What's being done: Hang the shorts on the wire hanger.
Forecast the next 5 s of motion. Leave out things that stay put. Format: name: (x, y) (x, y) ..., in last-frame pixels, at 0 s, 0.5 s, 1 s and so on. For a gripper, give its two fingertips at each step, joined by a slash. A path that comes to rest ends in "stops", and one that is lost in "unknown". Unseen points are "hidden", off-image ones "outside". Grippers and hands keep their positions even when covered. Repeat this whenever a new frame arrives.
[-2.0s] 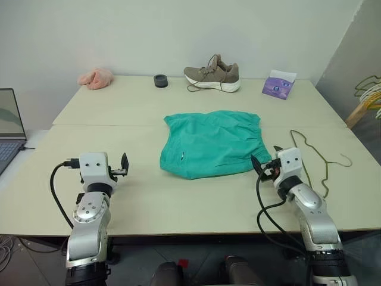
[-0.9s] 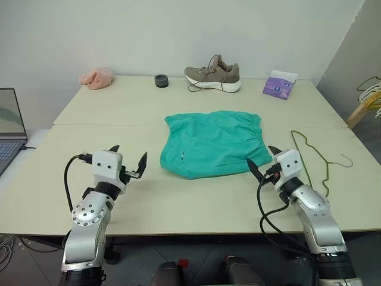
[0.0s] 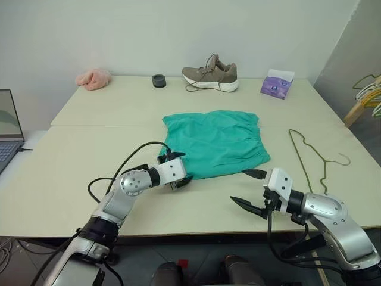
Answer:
teal shorts: (213, 144) (210, 140) (209, 132) (201, 131) (193, 156) (187, 178) (188, 185) (188, 185) (184, 186) (180, 188) (177, 188)
green wire hanger: (315, 161) (310, 159) (308, 158) (308, 157) (310, 158) (311, 159) (311, 159) (311, 159) (306, 157) (300, 156) (294, 154)
left gripper: (186, 154)/(193, 176) (188, 161)/(189, 164) (183, 133)/(185, 136) (171, 138)/(172, 141) (159, 195)/(160, 199) (148, 237)/(149, 242) (149, 245)/(148, 261) (167, 199)/(171, 228) (179, 175)/(184, 205) (190, 152)/(197, 181) (194, 136)/(202, 165)
right gripper: (230, 197)/(241, 171) (240, 181)/(252, 158) (239, 165)/(246, 146) (241, 154)/(243, 149) (240, 173)/(241, 170) (243, 195)/(242, 192) (254, 209)/(249, 196) (257, 195)/(255, 166) (275, 182)/(273, 163) (293, 169)/(292, 159) (301, 158)/(301, 155)

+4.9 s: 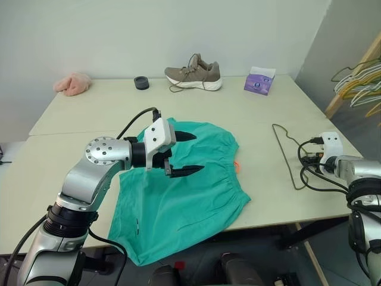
green wire hanger: (296, 155) (285, 150) (257, 141) (223, 138) (202, 137) (201, 140) (203, 140) (210, 148) (214, 153) (215, 155) (220, 154)
left gripper: (197, 138)/(205, 167) (181, 132)/(192, 156) (174, 133)/(186, 154) (175, 147)/(185, 164) (178, 159)/(184, 169) (181, 169)/(184, 173) (178, 166)/(180, 168) (180, 168)/(181, 171) (180, 171)/(182, 174) (181, 171)/(183, 174) (177, 145)/(183, 155)
right gripper: (304, 160)/(304, 157) (290, 150)/(290, 147) (266, 136)/(266, 133) (236, 130)/(236, 127) (216, 128)/(216, 124) (214, 139)/(214, 130) (238, 143)/(244, 123) (239, 160)/(243, 139) (242, 170)/(243, 150) (241, 171)/(241, 166) (248, 175)/(248, 172)

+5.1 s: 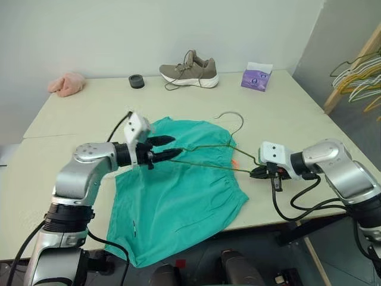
teal shorts: (175, 188) (175, 188) (173, 188) (171, 189) (171, 188) (171, 186) (169, 182) (167, 186) (165, 190) stops
green wire hanger: (221, 154) (274, 155) (271, 156) (263, 158) (255, 162) (237, 147) (228, 136) (214, 141) (199, 146) (190, 148) (193, 146)
left gripper: (176, 139)/(183, 150) (163, 167)/(169, 177) (162, 159)/(170, 169) (156, 145)/(166, 154) (153, 135)/(164, 144) (155, 135)/(165, 145) (151, 131)/(162, 141) (156, 135)/(163, 150) (160, 139)/(165, 159) (163, 148)/(165, 161) (165, 157)/(166, 161)
right gripper: (249, 176)/(250, 173) (286, 191)/(288, 188) (282, 194)/(283, 191) (273, 196)/(275, 193) (265, 199)/(266, 197) (235, 181)/(237, 179) (227, 170)/(228, 168) (225, 167)/(226, 164) (222, 164)/(223, 161) (221, 160)/(222, 157) (231, 166)/(233, 155)

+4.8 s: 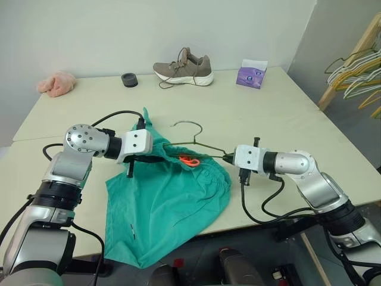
teal shorts: (163, 192) (165, 192) (163, 191) (163, 190) (178, 189) (193, 188) (193, 190) (193, 183) (193, 184) (193, 186) (195, 187)
green wire hanger: (191, 147) (195, 145) (190, 141) (191, 138) (190, 136) (188, 135) (188, 145) (185, 147) (187, 151) (191, 156) (197, 157)
left gripper: (164, 156)/(165, 160) (167, 159)/(168, 162) (164, 159)/(165, 161) (165, 155)/(166, 158) (164, 159)/(165, 161) (164, 162)/(165, 164) (161, 164)/(162, 166) (155, 163)/(157, 165) (158, 168)/(159, 170) (161, 172)/(162, 174) (163, 171)/(166, 174)
right gripper: (222, 159)/(223, 156) (245, 176)/(248, 153) (235, 191)/(247, 170) (215, 188)/(227, 179) (229, 171)/(236, 165) (243, 154)/(245, 151) (247, 154)/(248, 152) (233, 150)/(235, 145) (235, 162)/(238, 144) (233, 172)/(236, 146) (226, 172)/(227, 153)

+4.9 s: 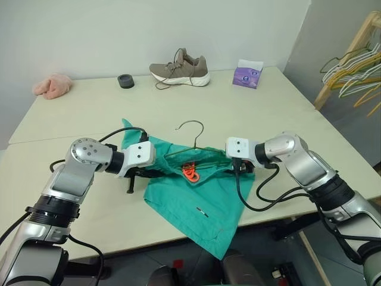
teal shorts: (193, 187) (204, 188) (216, 189) (236, 190) (296, 188) (367, 182) (368, 190) (369, 197) (371, 207) (375, 223) (373, 218)
green wire hanger: (193, 157) (214, 156) (236, 155) (269, 159) (335, 175) hidden hidden hidden hidden hidden hidden
left gripper: (164, 173)/(166, 175) (162, 162)/(167, 170) (161, 151)/(168, 166) (169, 144)/(178, 166) (212, 153)/(215, 180) (236, 145)/(239, 175) (244, 137)/(248, 168) (253, 128)/(257, 161) (260, 121)/(264, 155) stops
right gripper: (223, 171)/(224, 151) (238, 176)/(239, 162) (253, 180)/(255, 173) (278, 190)/(280, 187) (328, 212)/(329, 209) outside outside outside outside outside outside

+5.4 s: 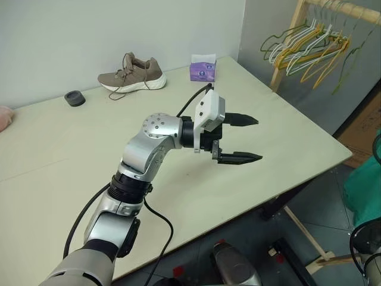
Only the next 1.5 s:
teal shorts: (369, 191) (356, 182) (355, 179) (360, 182)
left gripper: (259, 123)/(263, 157) (248, 119)/(255, 151) (208, 111)/(223, 134) (170, 107)/(191, 122)
right gripper: outside outside (290, 98)/(328, 81) (254, 117)/(281, 101)

